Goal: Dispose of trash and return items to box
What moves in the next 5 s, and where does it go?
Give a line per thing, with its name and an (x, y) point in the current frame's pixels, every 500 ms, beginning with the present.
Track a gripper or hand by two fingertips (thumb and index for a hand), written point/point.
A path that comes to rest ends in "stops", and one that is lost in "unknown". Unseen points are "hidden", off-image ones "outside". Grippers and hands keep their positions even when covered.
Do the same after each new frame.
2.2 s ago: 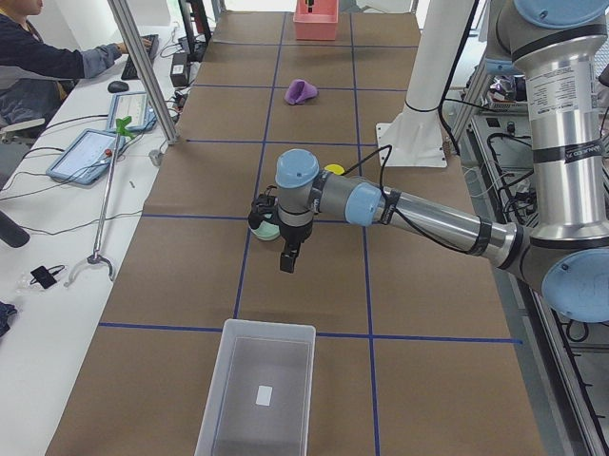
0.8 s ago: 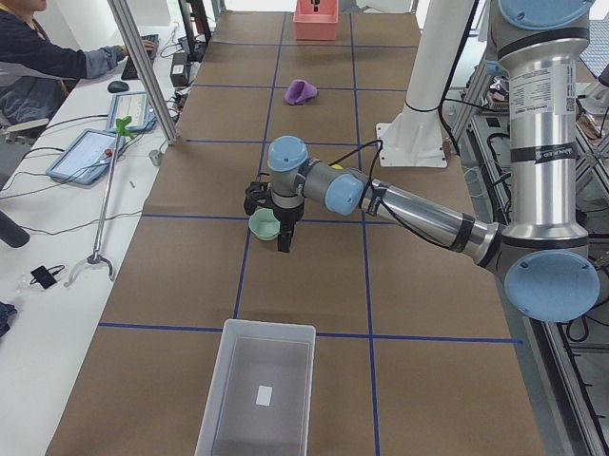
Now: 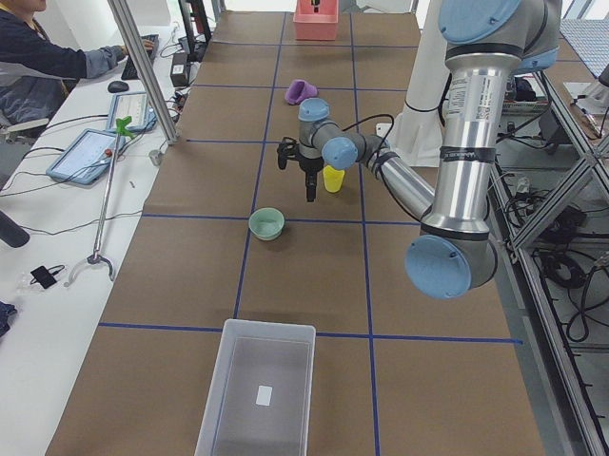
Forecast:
yellow cup: (333, 179) (333, 179) (333, 178) (331, 178) (327, 175) (310, 163) (282, 196) (271, 248) (267, 308) (265, 352) (266, 357)
hand on the left: (144, 49)/(153, 43) (144, 49)/(153, 43) (125, 44)/(133, 37) (75, 29)/(78, 20) (47, 27)/(48, 20) (117, 83)/(128, 84) (117, 83)/(128, 84) (117, 83)/(128, 84) (117, 83)/(128, 84) (116, 82)/(127, 83) (113, 81)/(123, 82)
robot's left gripper: (311, 199)/(311, 179) (327, 188)/(326, 170) (329, 189)/(328, 171) (330, 191)/(329, 178) (331, 181)/(331, 180) (311, 167)/(311, 166) (276, 205)/(276, 204) (253, 283)/(254, 282) (255, 342)/(255, 341) (261, 370)/(261, 369) (265, 375)/(265, 374)

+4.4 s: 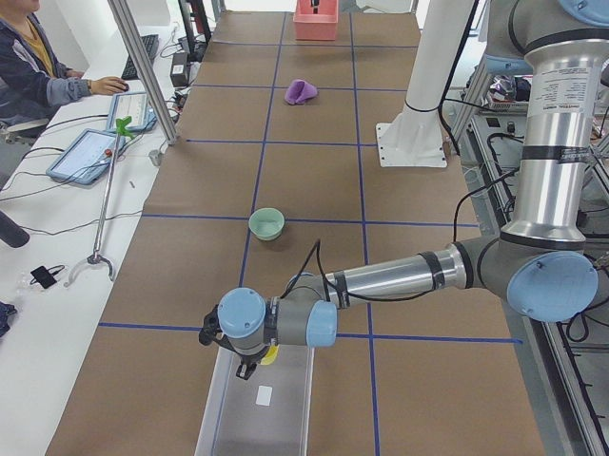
yellow cup: (265, 351) (266, 356) (267, 361) (268, 366) stops
hand on the left: (117, 83)/(128, 84) (114, 81)/(124, 83) (111, 79)/(120, 82) (108, 78)/(115, 81) (108, 78)/(115, 81) (111, 73)/(120, 75) (116, 66)/(127, 66) (123, 61)/(133, 60) (126, 63)/(136, 63) (122, 61)/(133, 60) (111, 59)/(122, 56)
robot's left gripper: (259, 366)/(260, 365) (264, 375)/(265, 374) (264, 371)/(264, 369) (246, 370)/(256, 343) (238, 328)/(248, 297) (251, 268)/(255, 240) (262, 251)/(264, 227) (264, 249)/(265, 226) (264, 249)/(265, 225) (265, 250)/(266, 226) (265, 257)/(266, 234)
robot's right gripper: (315, 14)/(312, 8) (315, 14)/(312, 8) (315, 14)/(312, 8) (315, 14)/(312, 8) (315, 15)/(313, 9) (315, 15)/(312, 10) (306, 31)/(304, 25) (298, 66)/(296, 59) (303, 86)/(301, 78) (305, 90)/(303, 86) (295, 74)/(294, 74)

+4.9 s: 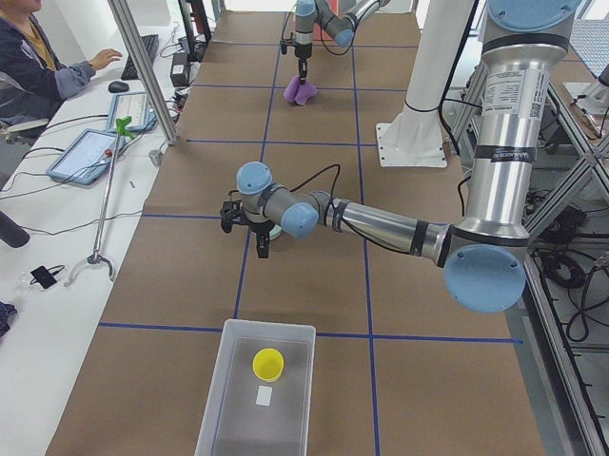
pale green bowl: (266, 224) (266, 224) (266, 224) (266, 225) hidden hidden hidden hidden hidden (268, 409) (270, 421)
purple cloth: (300, 91) (298, 59) (297, 28) (302, 15) (311, 9) (322, 6) (325, 6) (324, 11) (322, 15) stops
hand on the left: (110, 57)/(122, 53) (113, 69)/(125, 67) (116, 81)/(128, 81) (117, 83)/(129, 84) (117, 83)/(129, 85) (117, 83)/(129, 85) (122, 76)/(134, 76) (131, 63)/(142, 61) (140, 51)/(150, 46) (142, 48)/(152, 43) (104, 69)/(112, 68)
robot's left gripper: (265, 257)/(266, 233) (273, 253)/(274, 232) (270, 251)/(270, 231) (269, 247)/(269, 234) (271, 235)/(271, 235) (259, 226)/(259, 225) (230, 247)/(230, 246) (219, 329)/(219, 327) (239, 402)/(240, 400) (263, 441)/(264, 440) (267, 451)/(267, 448)
robot's right gripper: (298, 80)/(298, 80) (285, 42)/(285, 42) (297, 16)/(296, 16) (305, 6)/(304, 6) outside outside outside outside outside stops

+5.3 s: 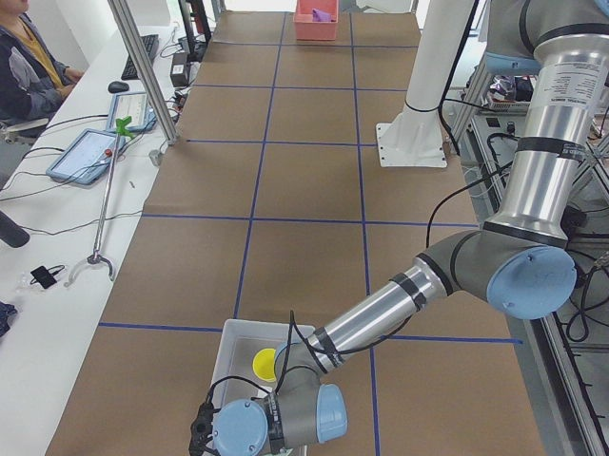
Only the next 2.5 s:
hand on the left: (71, 87)/(77, 89) (64, 82)/(71, 82) (56, 76)/(64, 75) (49, 70)/(58, 68) (46, 73)/(56, 71) (45, 74)/(54, 72)
hand on the right: (76, 80)/(85, 75) (68, 77)/(77, 73) (59, 73)/(70, 70) (50, 70)/(63, 67) (46, 69)/(58, 67) (44, 68)/(55, 66)
robot's left gripper: (254, 454)/(259, 427) (231, 375)/(238, 335) (254, 262)/(259, 231) (262, 245)/(269, 216) (264, 256)/(271, 226) (260, 256)/(267, 227)

